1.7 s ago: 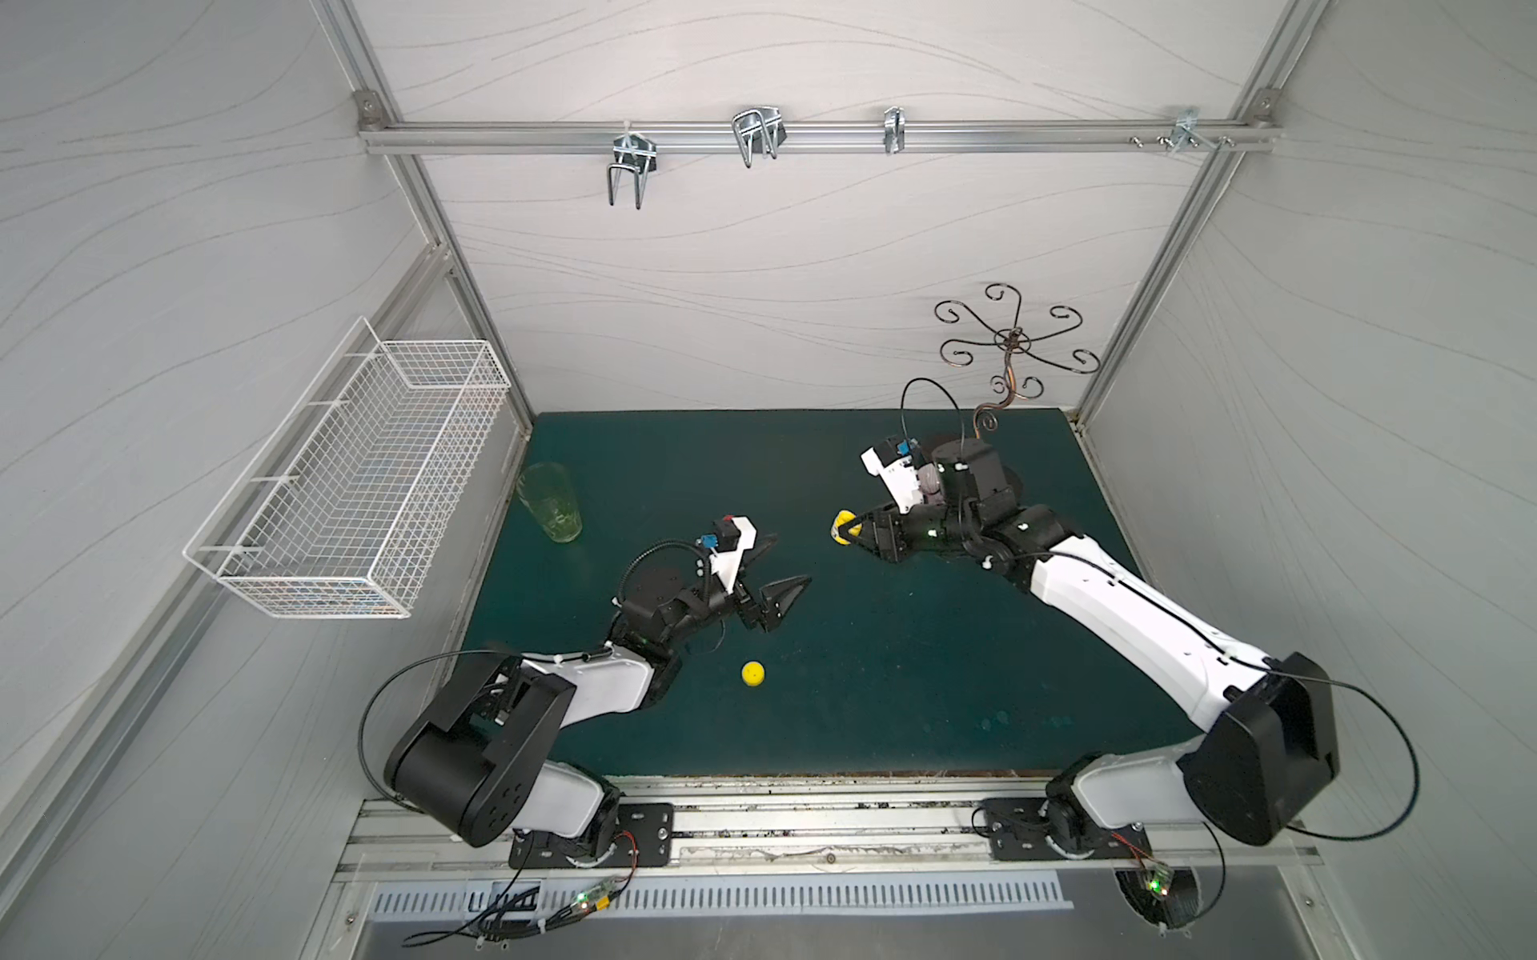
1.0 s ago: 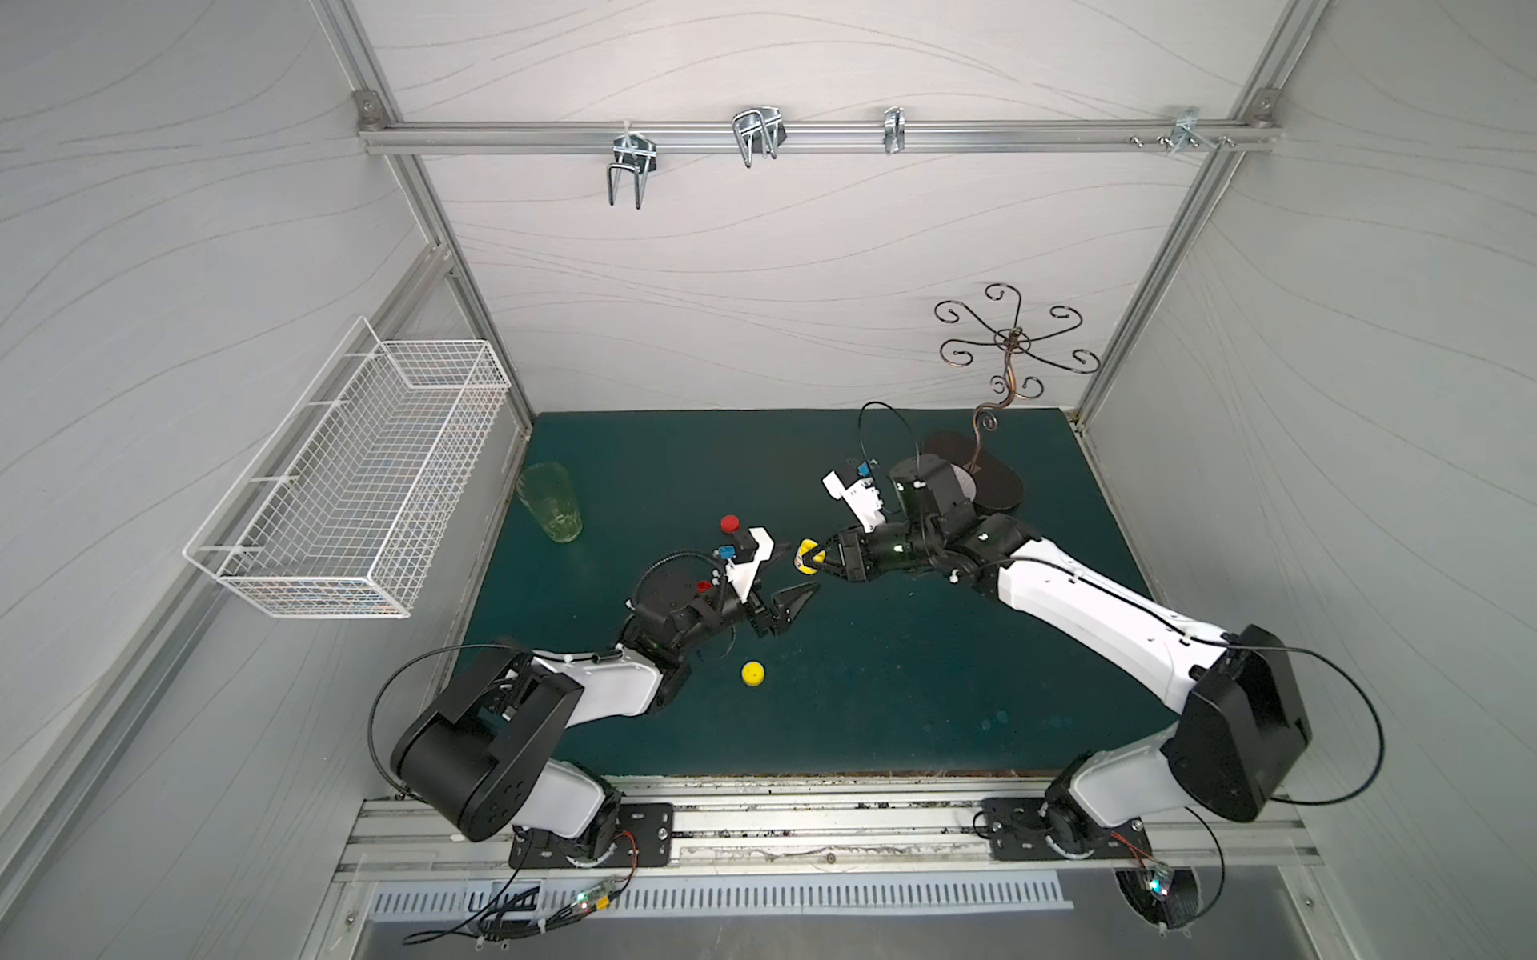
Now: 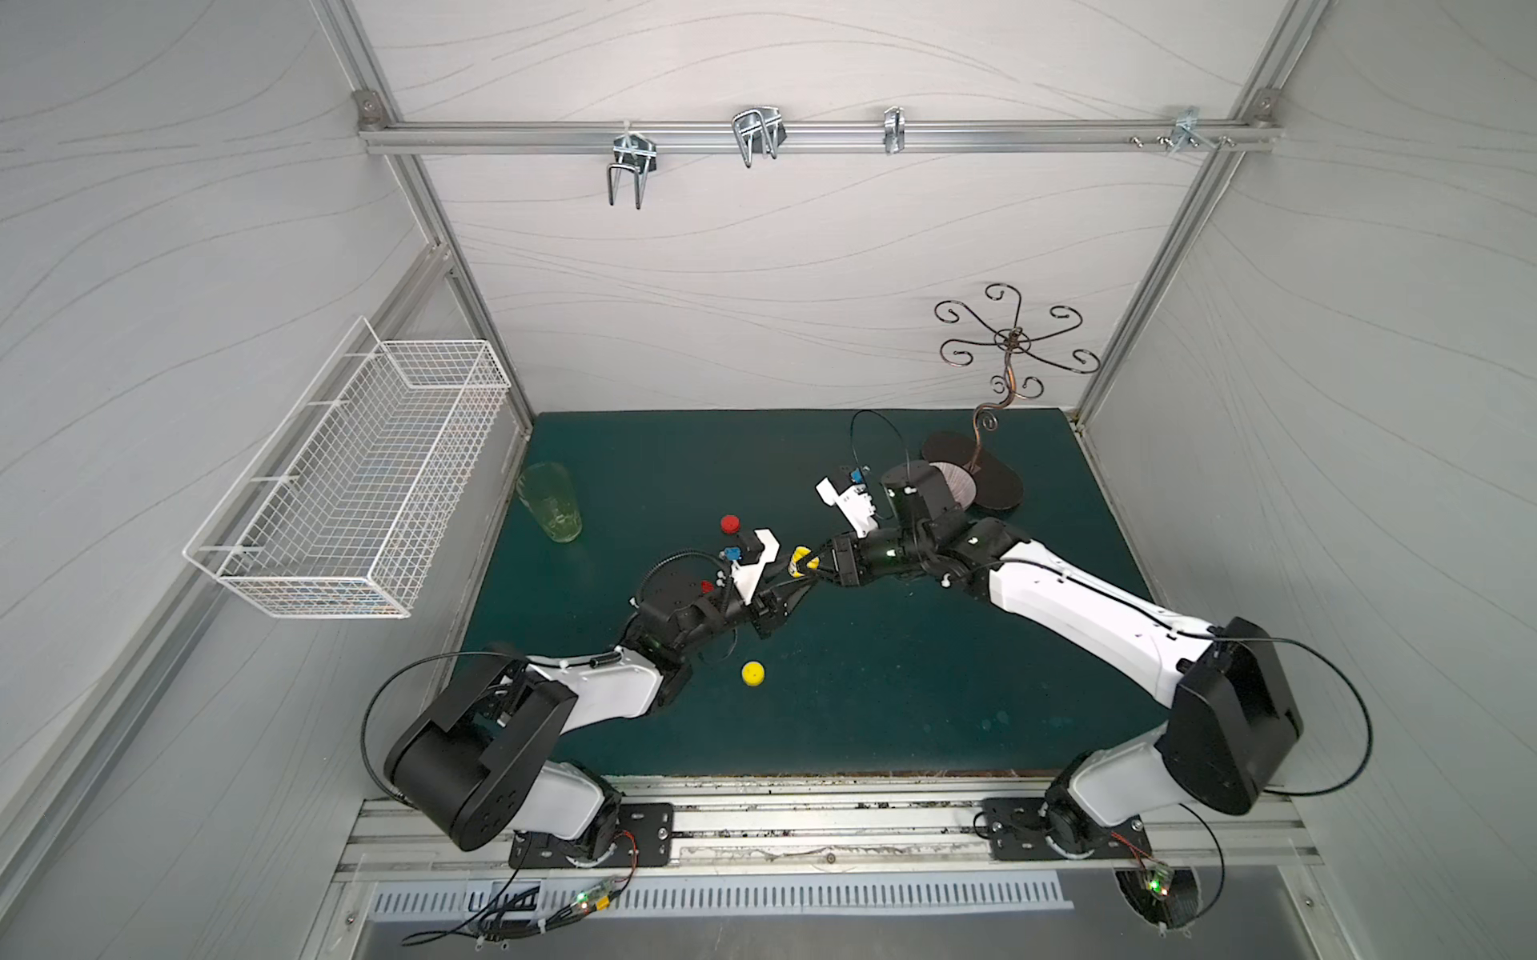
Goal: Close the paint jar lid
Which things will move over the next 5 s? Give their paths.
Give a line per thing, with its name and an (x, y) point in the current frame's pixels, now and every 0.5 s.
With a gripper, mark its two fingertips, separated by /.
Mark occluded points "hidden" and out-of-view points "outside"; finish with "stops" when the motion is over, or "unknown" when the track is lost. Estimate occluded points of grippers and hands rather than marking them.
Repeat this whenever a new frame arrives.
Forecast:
yellow paint jar: (804, 564) (803, 563) (803, 562) (799, 551) (776, 515) (760, 504) (759, 506) (759, 506) (757, 508) (772, 522) (801, 547)
yellow jar lid: (752, 674) (752, 674) (752, 674) (752, 674) (752, 674) (752, 674) (752, 674) (752, 672) hidden (881, 554) (871, 538)
left gripper: (816, 578)/(792, 571) (812, 576)/(792, 568) (811, 574)/(794, 565) (810, 565)/(791, 557) (790, 528)/(769, 523) (775, 516)/(753, 511) (773, 518)/(752, 513) (773, 518)/(752, 514) (772, 520)/(750, 515) (786, 534)/(765, 528) (812, 560)/(792, 552)
right gripper: (800, 569)/(809, 554) (800, 567)/(808, 553) (800, 571)/(805, 551) (842, 567)/(843, 551) (812, 657)/(826, 644) (765, 695)/(778, 675) (751, 686)/(763, 668) (749, 680)/(759, 667) (793, 653)/(803, 642) (847, 595)/(852, 584) (865, 543)/(868, 531)

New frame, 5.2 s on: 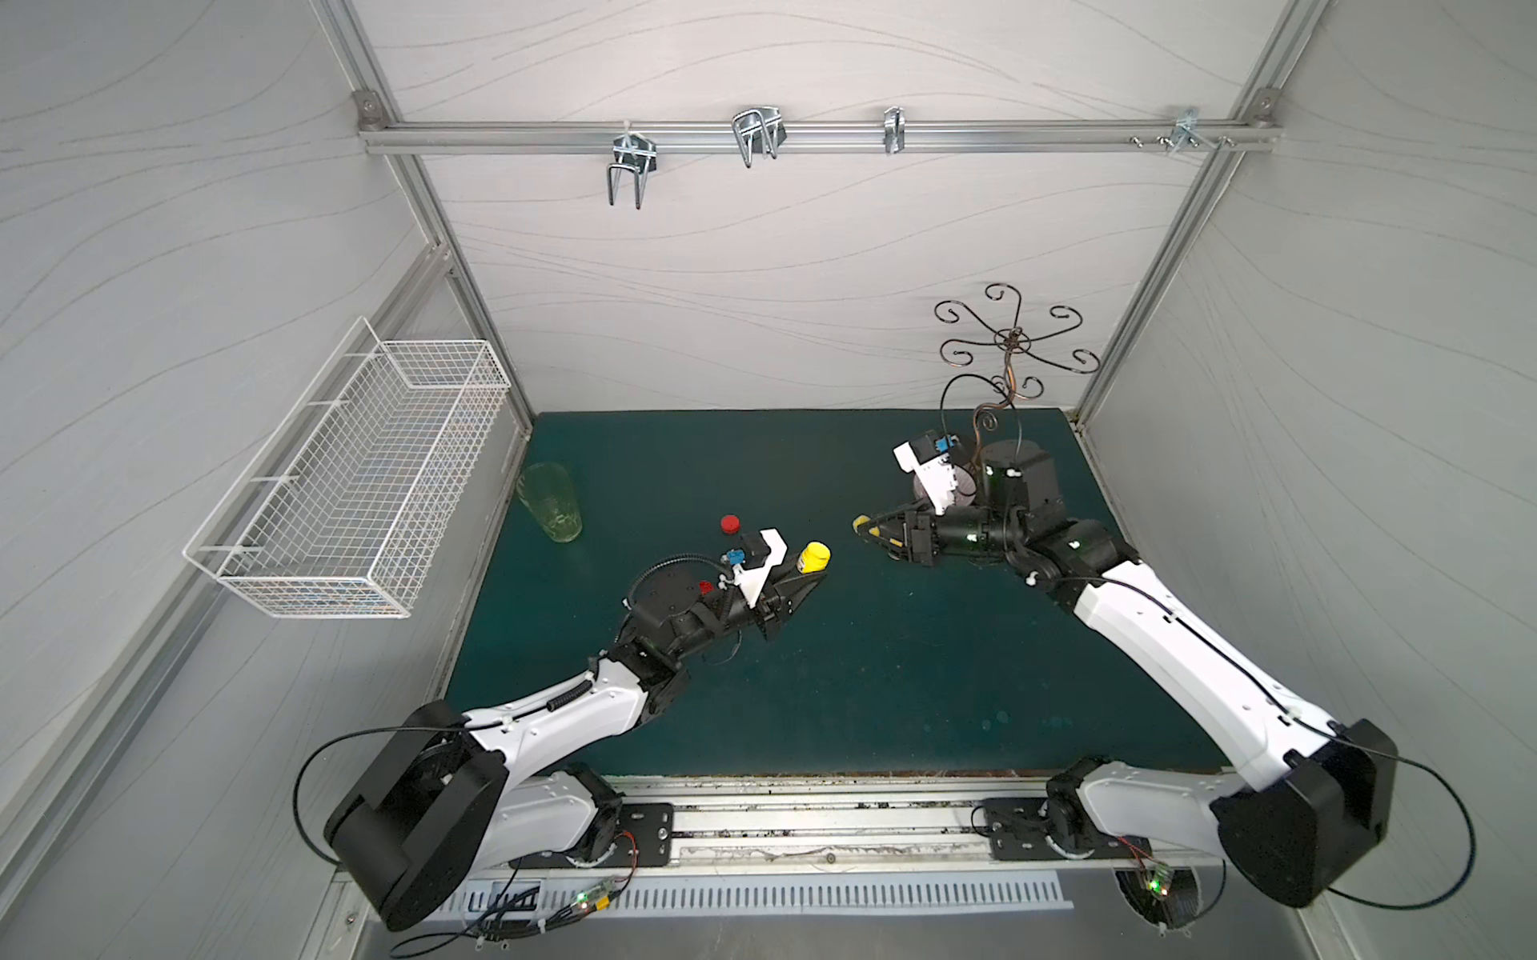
yellow paint jar: (814, 559) (821, 566) (822, 568) (824, 571) (824, 577) (823, 584) (820, 592) (816, 598) (811, 594) (806, 584) (808, 574)
yellow jar lid: (862, 523) (840, 550) (834, 557) (831, 564) (831, 571) (829, 579) (825, 588) (821, 594) hidden hidden (814, 566)
left gripper: (824, 574)/(804, 564) (828, 585)/(811, 573) (829, 586)/(812, 575) (831, 588)/(814, 578) (832, 594)/(814, 584) (833, 602)/(813, 591) (830, 611)/(810, 599) (826, 617)/(806, 605) (819, 611)/(801, 599) (811, 595)/(794, 585) (813, 583)/(796, 574)
right gripper: (857, 530)/(862, 518) (839, 560)/(842, 545) (833, 564)/(836, 552) (827, 568)/(831, 556) (826, 576)/(831, 564) (824, 585)/(828, 572) (818, 595)/(822, 580) (815, 602)/(817, 586) (812, 599)/(813, 583) (808, 588)/(810, 574) (809, 580)/(811, 562)

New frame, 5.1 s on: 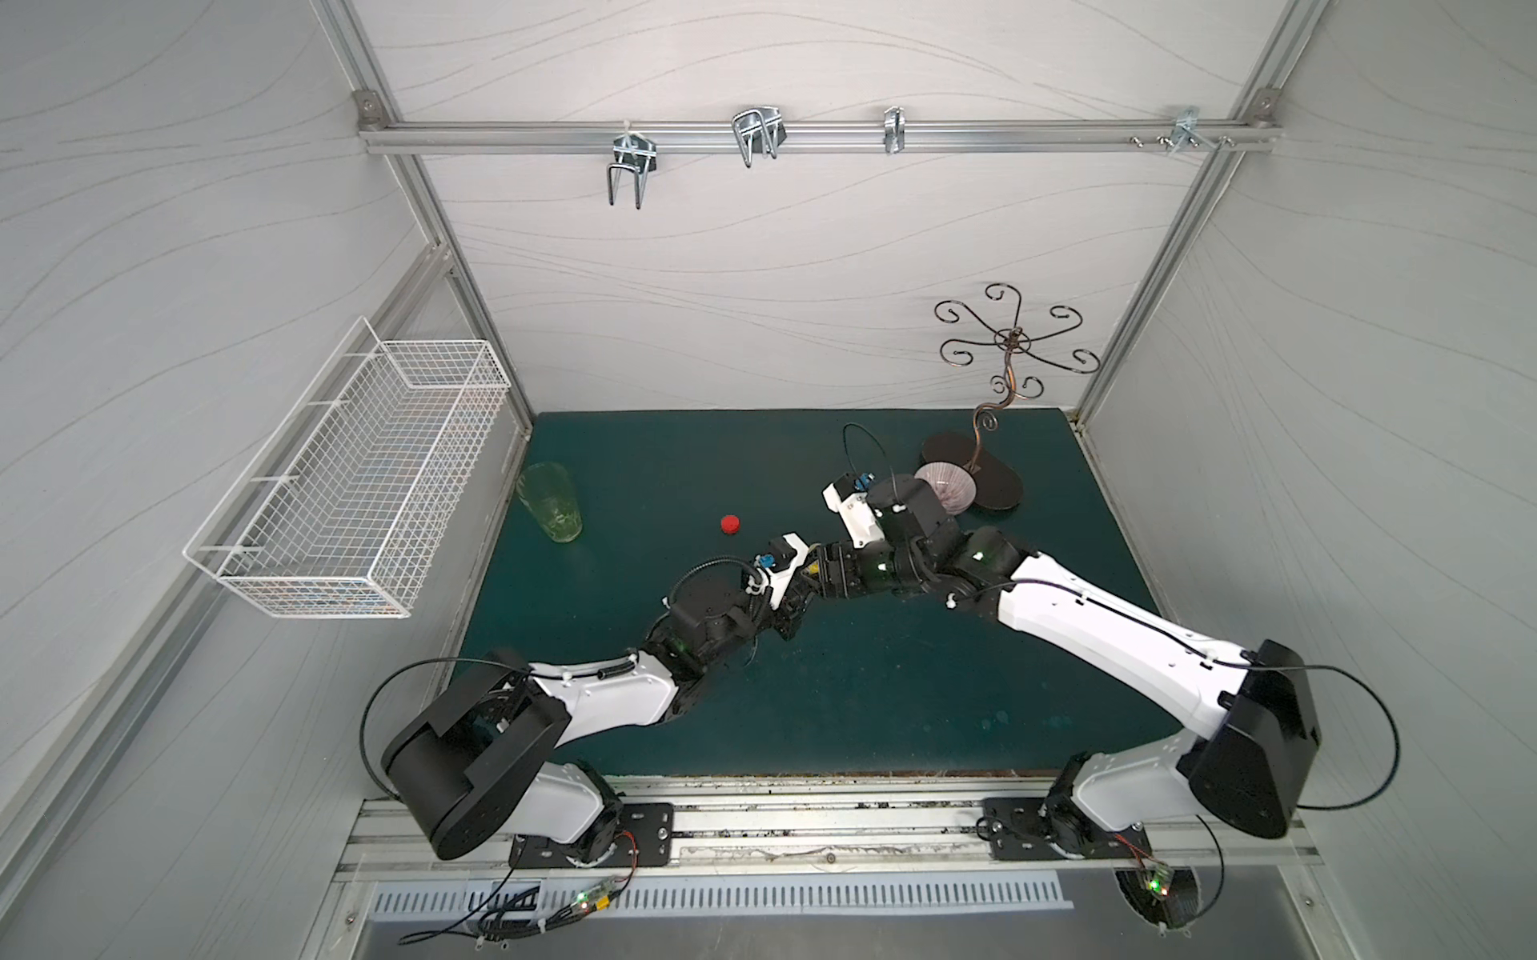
yellow paint jar: (809, 571) (817, 566) (819, 569) (819, 573) (818, 569) (816, 566) hidden (790, 533) (798, 562) stops
yellow jar lid: (814, 566) (821, 561) (824, 564) (824, 569) (823, 564) (821, 562) hidden (793, 527) (801, 557) stops
left gripper: (814, 581)/(797, 571) (825, 578)/(806, 568) (829, 581)/(809, 572) (829, 586)/(809, 576) (828, 584)/(808, 574) (828, 562)/(810, 552) (818, 530)/(800, 523) (804, 544)/(783, 540) (810, 575)/(790, 569) stops
right gripper: (809, 578)/(812, 559) (824, 574)/(814, 554) (830, 575)/(816, 557) (829, 576)/(819, 562) (827, 573)/(819, 560) (825, 554)/(821, 540) (835, 532)/(829, 518) (844, 546)/(832, 535) (825, 565)/(816, 552) (804, 573)/(804, 554) (805, 564)/(803, 548)

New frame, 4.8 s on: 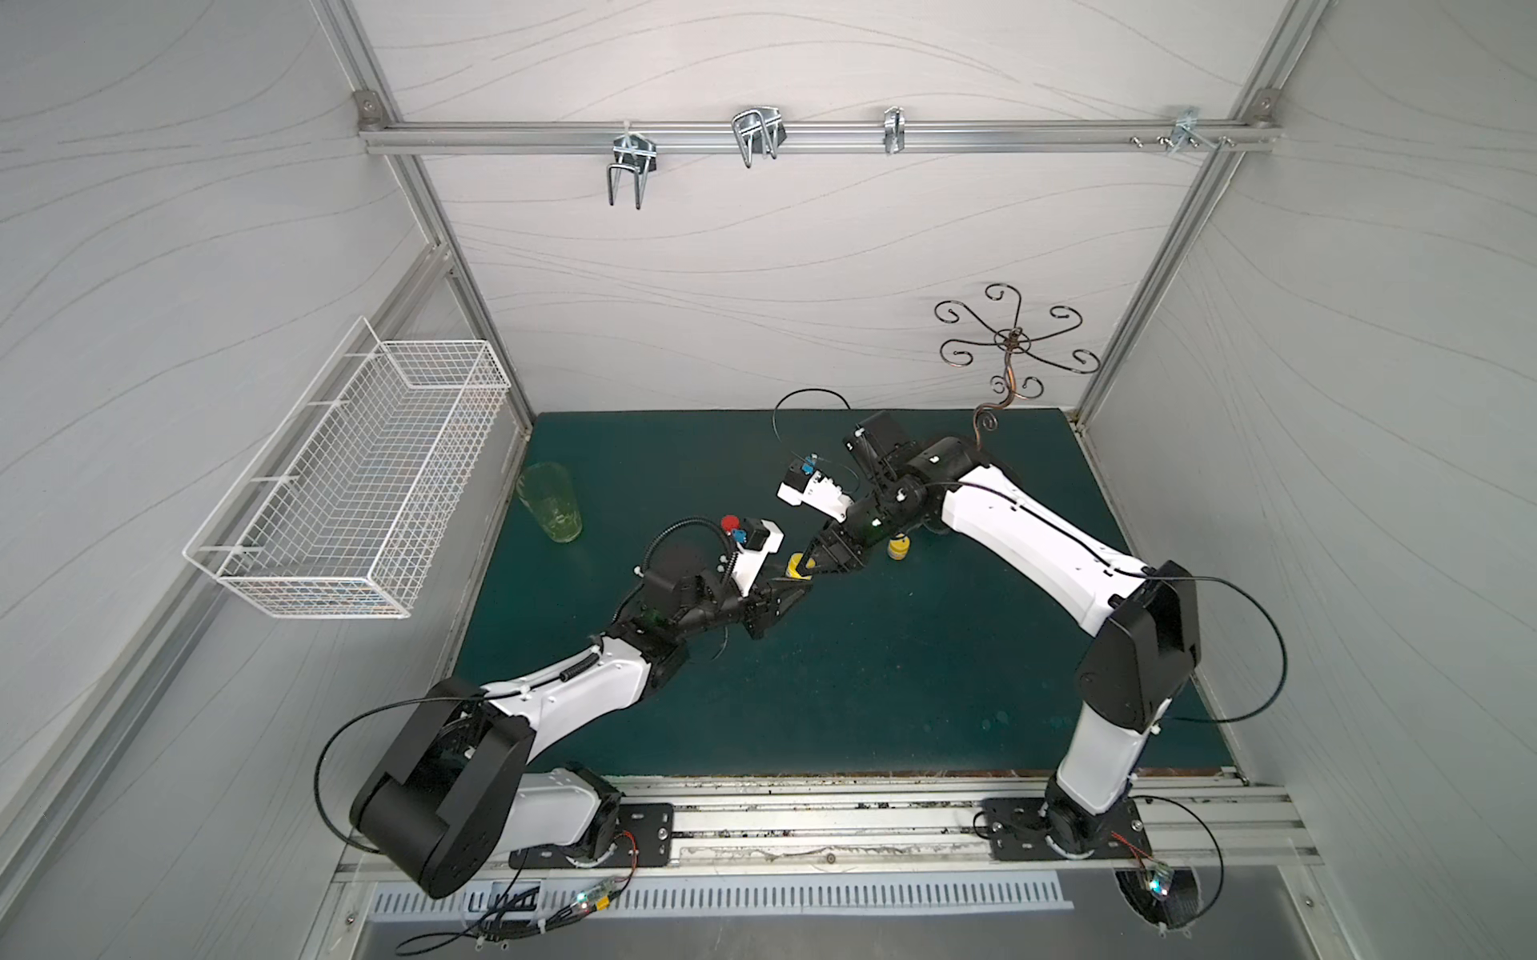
right gripper: (802, 571)/(802, 554) (809, 554)/(804, 539) (829, 552)/(817, 539) (835, 566)/(825, 556) (809, 581)/(804, 566) (804, 582)/(802, 567) (810, 577)/(805, 562) stops

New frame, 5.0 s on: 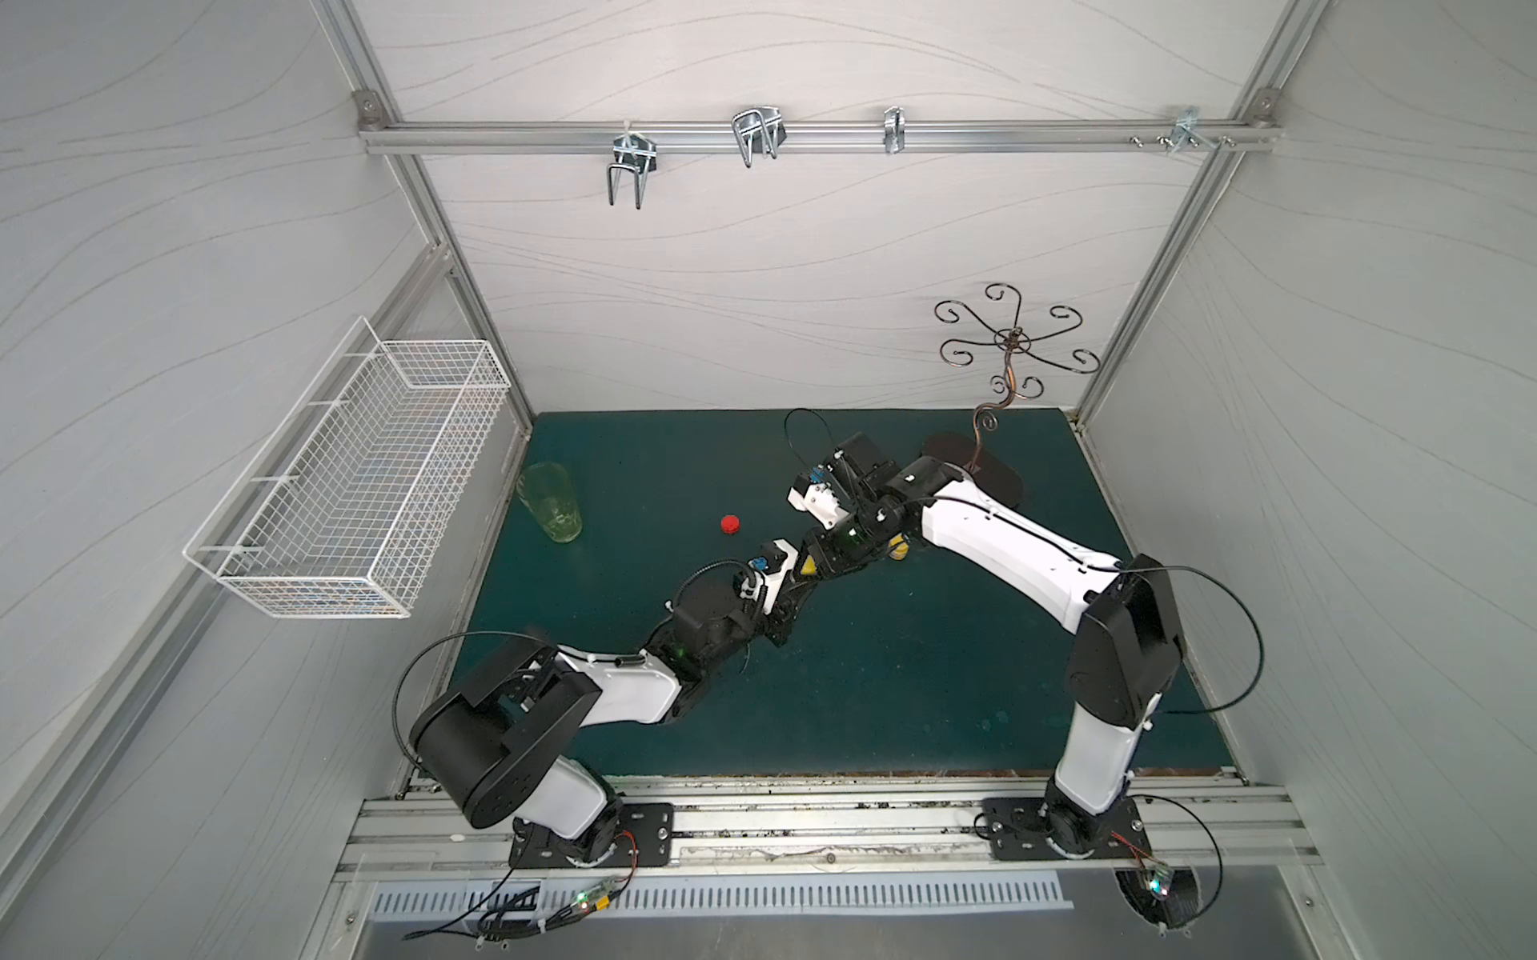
yellow paint jar: (807, 566) hidden hidden (860, 557) (860, 557) (860, 557) (860, 557) (860, 557) hidden (860, 557) (860, 557)
yellow jar lid: (812, 562) hidden hidden hidden (860, 552) (860, 552) (860, 552) (860, 552) hidden (860, 552) (860, 552)
red paint jar: hidden hidden (704, 593) (704, 593) (704, 593) (704, 593) (704, 593) (706, 590) (800, 550) (852, 511) (814, 545)
left gripper: (816, 578)/(797, 569) (790, 576)/(766, 586) (750, 591)/(730, 596) (678, 539)/(663, 548) (660, 535)/(646, 543) (660, 538)/(646, 545) (658, 540)/(644, 545) (658, 538)/(644, 542) (714, 534)/(691, 540) (809, 572)/(776, 572) (809, 580)/(782, 580)
right gripper: (819, 574)/(802, 557) (865, 564)/(855, 552) (856, 570)/(844, 554) (809, 573)/(793, 556) (731, 623)/(721, 606) (708, 609)/(694, 592) (709, 602)/(697, 588) (711, 600)/(699, 586) (802, 562)/(792, 545) (853, 520)/(843, 502) (819, 548)/(805, 536)

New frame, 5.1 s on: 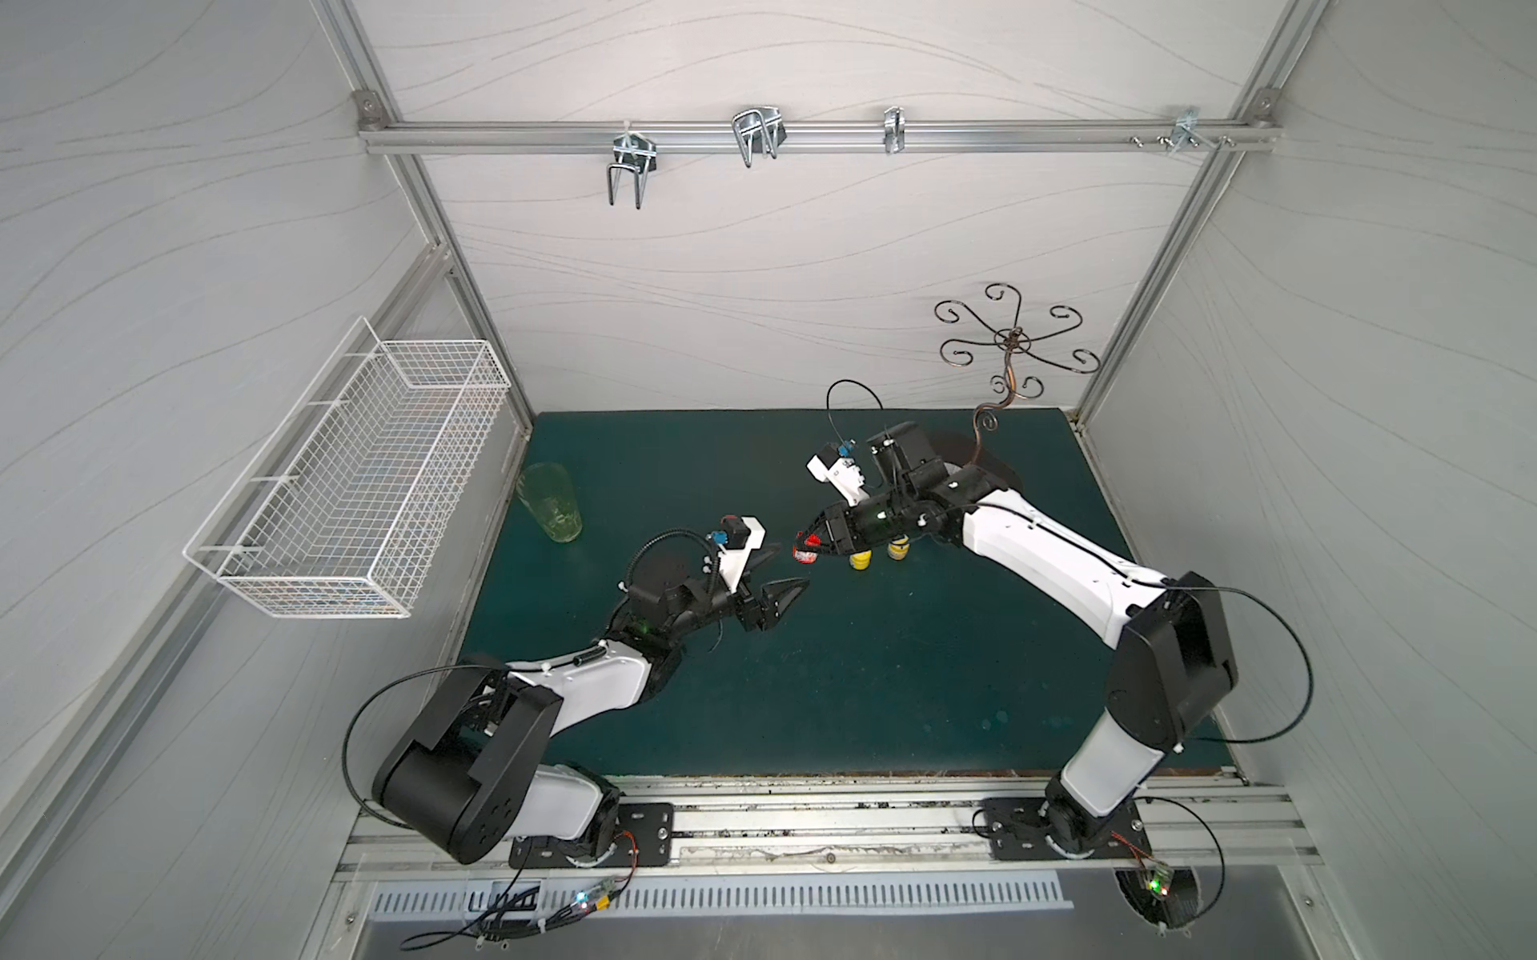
red paint jar: (809, 550) (796, 561) (793, 562) (792, 562) (792, 562) (787, 558) (777, 554) (767, 552) (756, 550) stops
left gripper: (809, 581)/(783, 581) (805, 579)/(778, 565) (800, 576)/(780, 566) (800, 576)/(783, 566) (800, 576)/(783, 566) (797, 573)/(779, 564) (789, 567)/(769, 560) (779, 565)/(757, 558) (769, 564)/(747, 558) stops
right gripper: (814, 552)/(800, 540) (803, 565)/(791, 549) (800, 566)/(786, 552) (800, 566)/(785, 552) (800, 566)/(785, 552) (801, 563)/(787, 544) (798, 540)/(789, 526) (783, 524)/(773, 511) (753, 538)/(743, 523) (738, 535)/(729, 518) (733, 533)/(724, 518)

